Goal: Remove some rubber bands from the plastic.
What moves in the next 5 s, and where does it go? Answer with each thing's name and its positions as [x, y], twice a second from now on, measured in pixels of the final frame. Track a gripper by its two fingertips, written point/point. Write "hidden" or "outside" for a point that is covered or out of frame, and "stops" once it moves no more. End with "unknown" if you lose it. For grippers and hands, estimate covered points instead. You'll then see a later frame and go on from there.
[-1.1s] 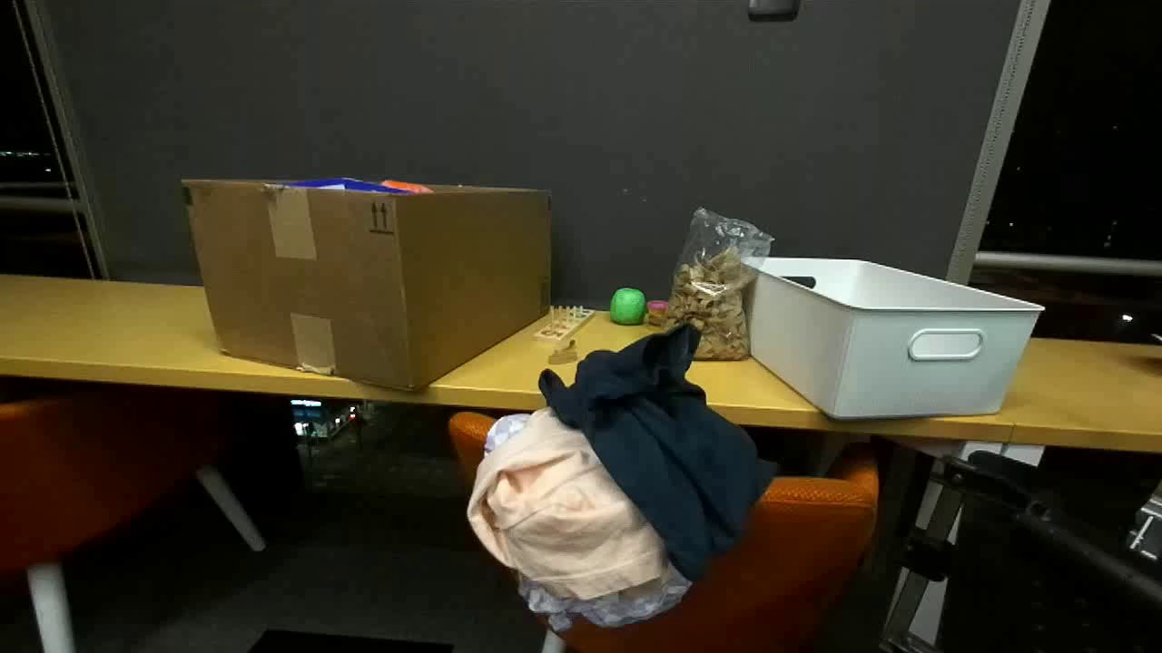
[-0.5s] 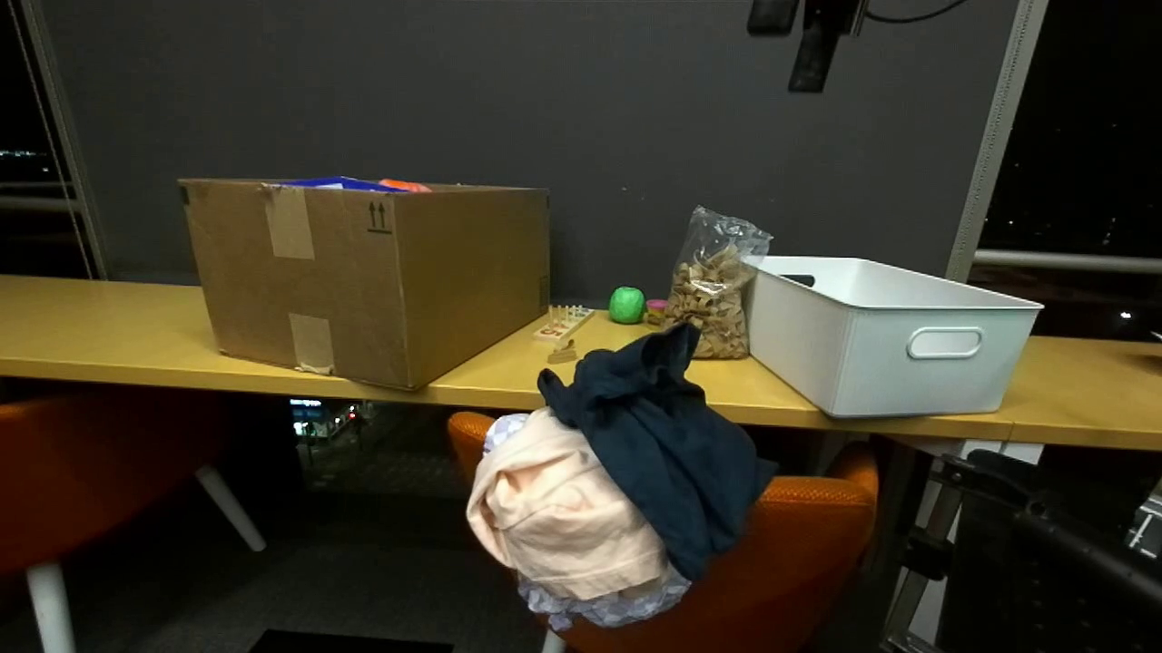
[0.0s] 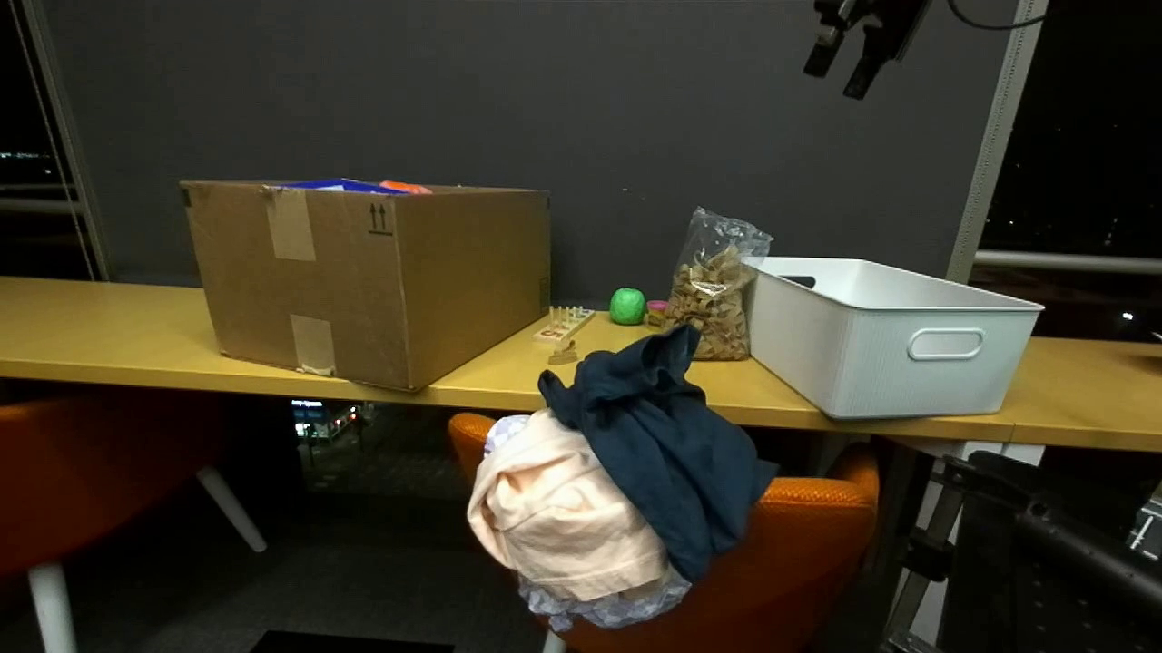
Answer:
clump of tan rubber bands: [710, 287] [710, 287] [710, 287] [710, 287] [710, 287] [710, 287] [710, 287] [710, 287] [710, 290] [705, 288] [708, 259]
gripper: [852, 97]/[816, 78] [797, 168]/[775, 167] [751, 167]/[750, 167] [758, 198]/[758, 198] [733, 229]/[732, 229] [718, 261]/[718, 261] [722, 271]/[716, 271] [735, 276]/[715, 276] [721, 298]/[702, 299] [706, 297]/[704, 297] [709, 266]/[707, 266]

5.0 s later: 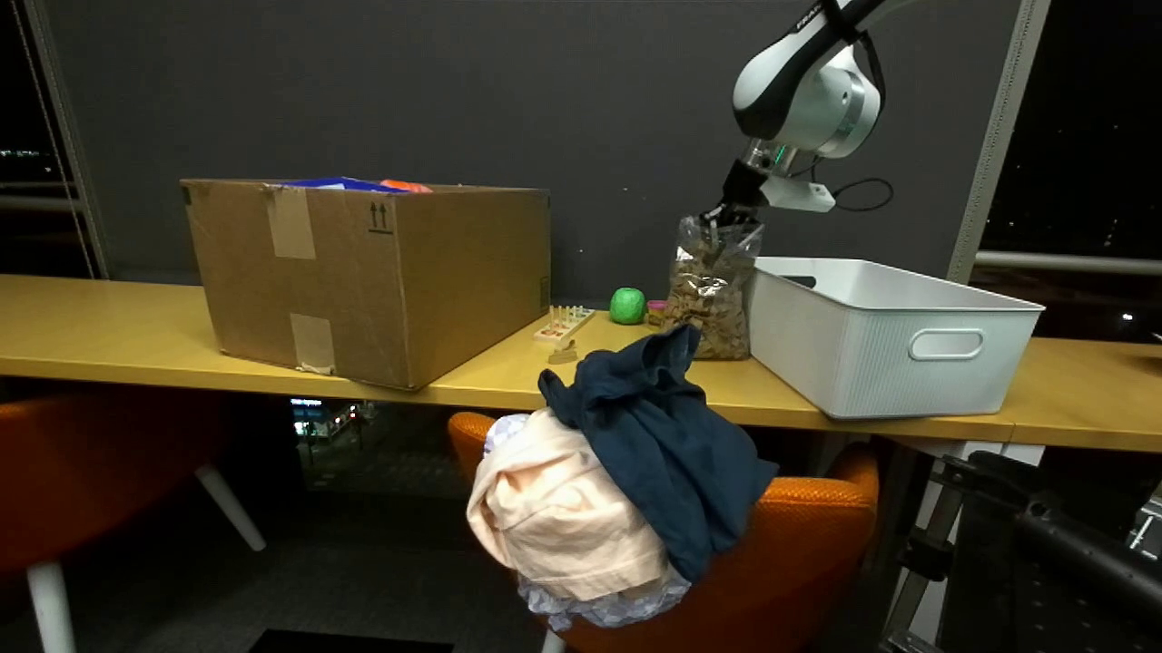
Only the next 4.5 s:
clump of tan rubber bands: [708, 259] [732, 201] [712, 174] [673, 162] [649, 255] [636, 317] [627, 330] [613, 340] [596, 354] [596, 354]
gripper: [709, 266]/[707, 266] [728, 212]/[726, 212] [719, 131]/[717, 131] [662, 144]/[660, 143] [648, 277]/[646, 277] [642, 333]/[640, 334] [621, 333]/[617, 335] [642, 313]/[618, 327] [666, 238]/[628, 254] [709, 195]/[664, 207]

